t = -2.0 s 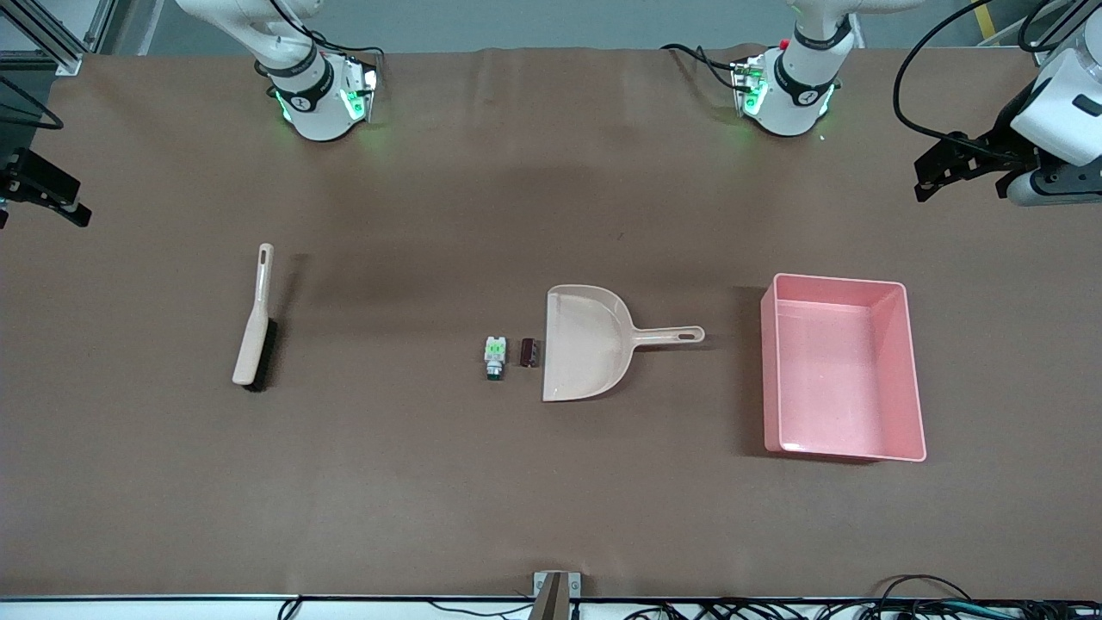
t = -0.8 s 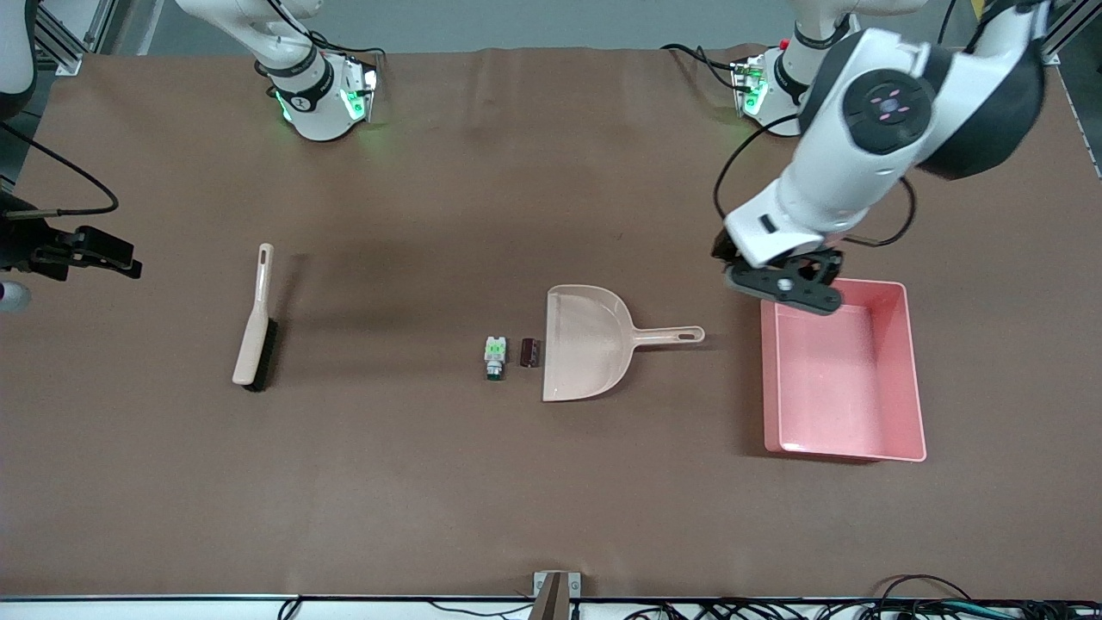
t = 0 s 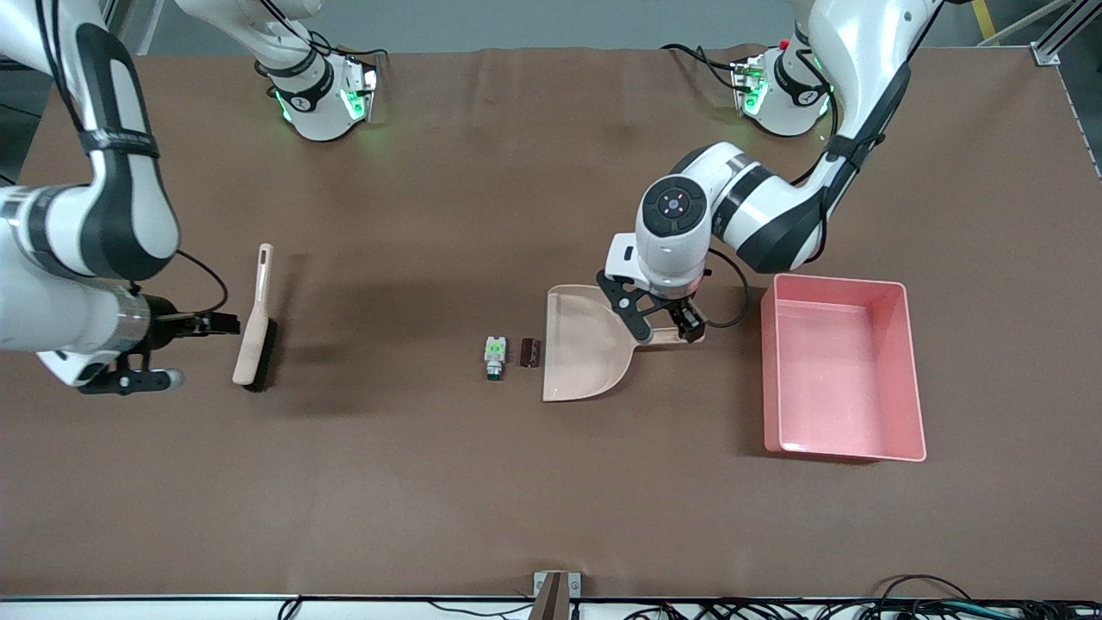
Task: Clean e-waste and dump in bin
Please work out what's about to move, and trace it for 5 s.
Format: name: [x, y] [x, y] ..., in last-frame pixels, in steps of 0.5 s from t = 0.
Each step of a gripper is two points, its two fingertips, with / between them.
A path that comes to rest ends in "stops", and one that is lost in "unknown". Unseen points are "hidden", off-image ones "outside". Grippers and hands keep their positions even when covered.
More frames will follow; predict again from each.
beige hand brush: [257, 325] [257, 325] [257, 325] [257, 325] [256, 326] [253, 327] [250, 329] [246, 324] [273, 322] [317, 323] [362, 324]
robot's left gripper: [656, 294]/[683, 331] [661, 309]/[673, 346] [647, 312]/[653, 347] [646, 319]/[650, 353] [647, 321]/[651, 353] [649, 327]/[651, 351] [644, 331]/[645, 350] stops
robot's right gripper: [183, 331]/[235, 328] [223, 329]/[270, 327] [215, 334]/[261, 334] [230, 334]/[274, 334] [237, 333]/[274, 333] [242, 336]/[268, 336] [240, 339]/[260, 340] [234, 336]/[254, 336] [261, 337]/[282, 335] [307, 337]/[328, 334] [356, 339]/[376, 338]

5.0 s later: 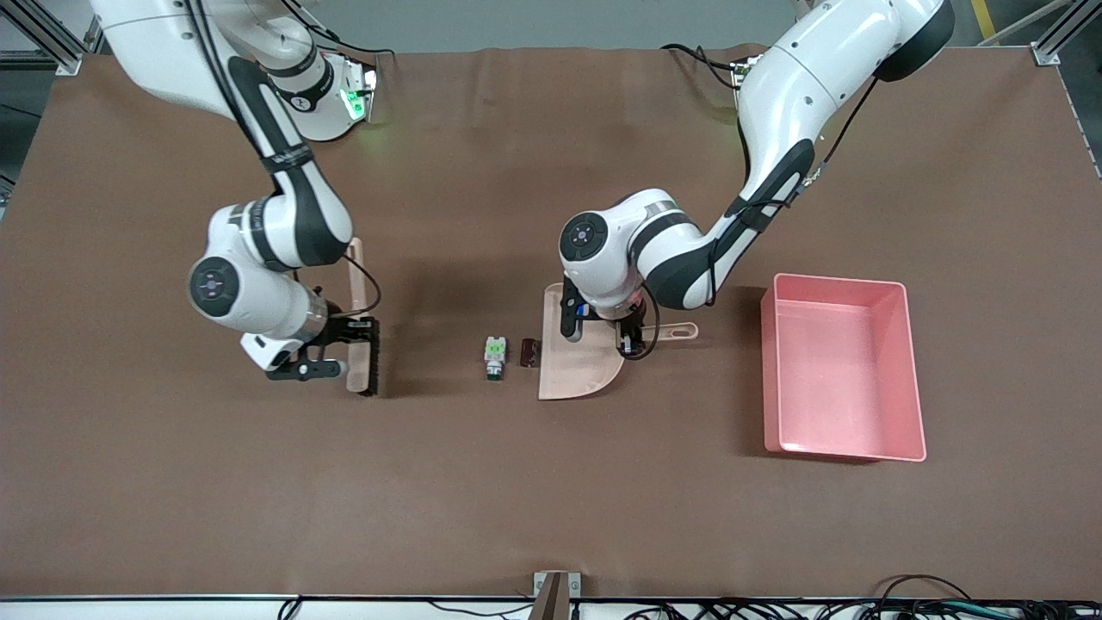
beige hand brush: [360, 324] [416, 322] [456, 319] [472, 318] [489, 317] [509, 314] [540, 305] [516, 308] [445, 319] [374, 331] [333, 329]
beige dustpan: [594, 339] [594, 339] [594, 339] [594, 339] [594, 339] [594, 339] [595, 339] [591, 344] [581, 353] [572, 361] [641, 375]
green and white switch component: [494, 356] [494, 356] [494, 356] [501, 356] [508, 355] [525, 353] [556, 353] [565, 357] [555, 365] [545, 372] [614, 384]
dark cylindrical capacitor: [529, 351] [529, 351] [529, 351] [529, 351] [529, 351] [544, 354] [589, 357] [604, 363] [595, 371] [586, 379] [658, 387]
robot's left gripper: [640, 329]/[640, 344] [640, 330]/[640, 345] [640, 330]/[640, 345] [640, 330]/[640, 345] [640, 330]/[640, 345] [640, 330]/[640, 345] [640, 330]/[640, 345] [642, 331]/[642, 346] [642, 332]/[642, 348] [622, 353]/[623, 369] [646, 370]/[649, 387]
robot's right gripper: [353, 339]/[373, 337] [410, 336]/[430, 336] [446, 330]/[466, 329] [463, 329]/[482, 329] [479, 327]/[498, 327] [501, 324]/[521, 323] [535, 315]/[554, 314] [544, 315]/[564, 314] [485, 341]/[505, 341] [379, 351]/[401, 352] [304, 345]/[325, 347]

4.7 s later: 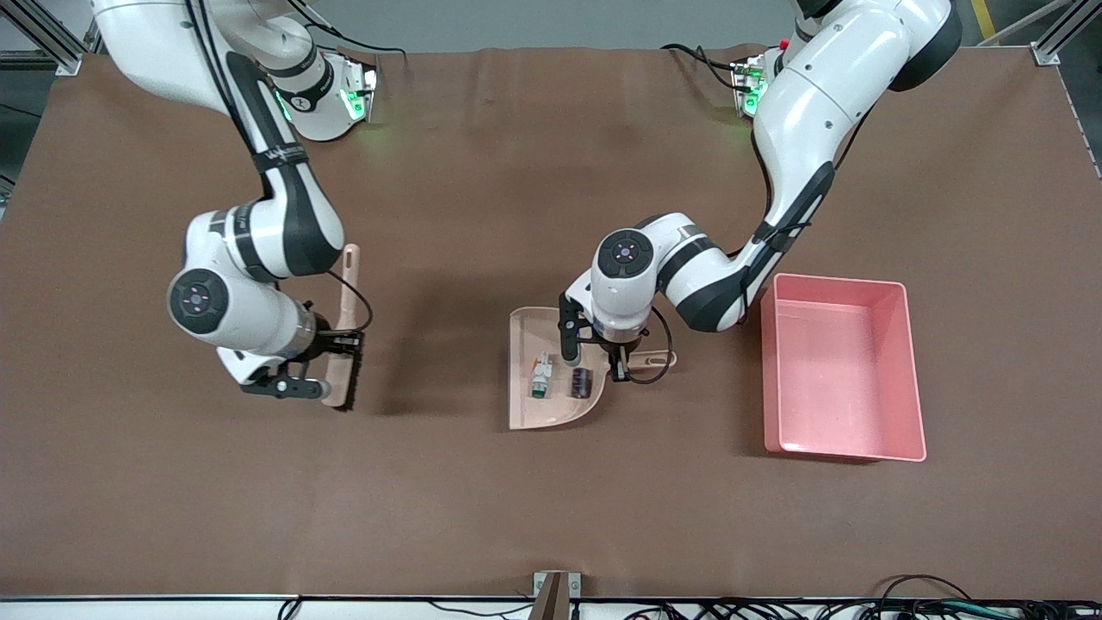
beige hand brush: [344, 336] [325, 324] [305, 313] [294, 307] stops
beige dustpan: [568, 365] [693, 382] [819, 399] [900, 403] [925, 392] [941, 384] [932, 382] [924, 380] [880, 374] [768, 360] [684, 347]
green and white switch component: [541, 375] [667, 390] [794, 405] [876, 409] [902, 398] [908, 386] [862, 367] [816, 348] [785, 336] hidden [785, 336]
dark cylindrical capacitor: [582, 382] [713, 390] [843, 398] [927, 403] [951, 402] [949, 400] [886, 395] [822, 391] [780, 387] stops
robot's left gripper: [615, 356]/[617, 372] [695, 379]/[700, 397] [857, 367]/[869, 387] [981, 371]/[996, 391] [1017, 381]/[1026, 401] [1017, 371]/[1022, 391] [1009, 368]/[1012, 387] [999, 369]/[1001, 389] [970, 367]/[973, 388] [850, 354]/[855, 374] [731, 331]/[733, 349]
robot's right gripper: [333, 348]/[355, 350] [296, 334]/[316, 336] [280, 322]/[300, 323] [280, 317]/[300, 318] [265, 322]/[301, 325] [245, 323]/[289, 323] [163, 311]/[216, 310] [77, 255]/[143, 252] outside/[70, 219] outside/[76, 239] [1, 238]/[81, 239]

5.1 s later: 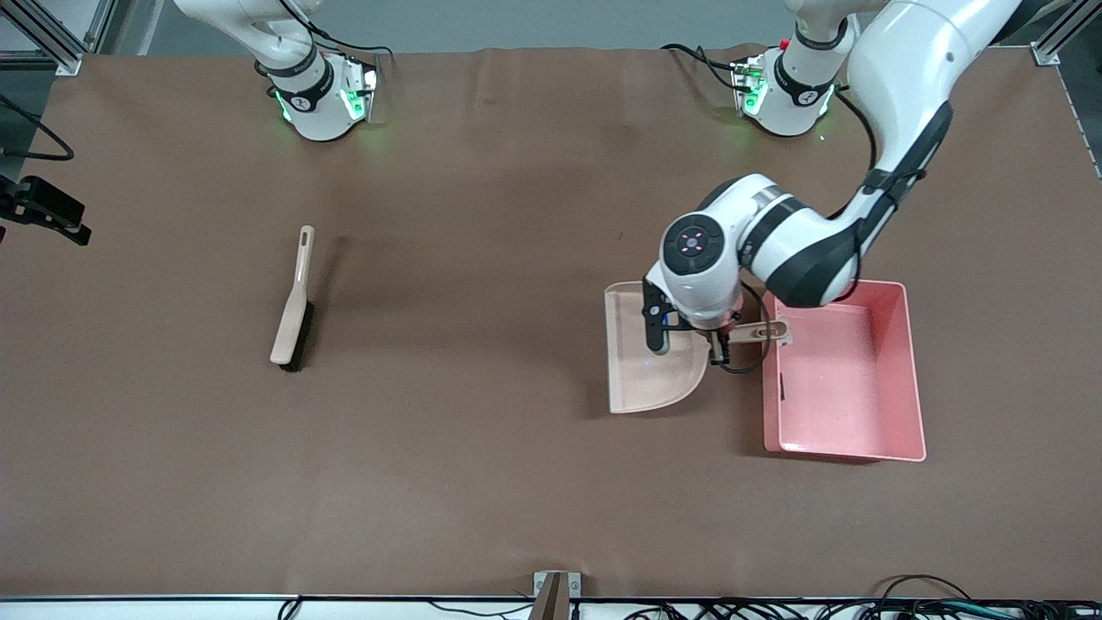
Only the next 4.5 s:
beige dustpan: [668, 344] [641, 339] [614, 333] [607, 333] stops
robot's left gripper: [719, 329]/[722, 347] [669, 315]/[671, 331] [655, 318]/[657, 334] [652, 320]/[653, 335] [649, 324]/[650, 340] [642, 320]/[645, 360] [655, 341]/[694, 377] [754, 365]/[822, 378] [884, 297]/[962, 297] [935, 232]/[1008, 228]
robot's right gripper: [6, 238]/[85, 239] [15, 235]/[92, 237] [18, 233]/[95, 234] [31, 234]/[103, 234] stops

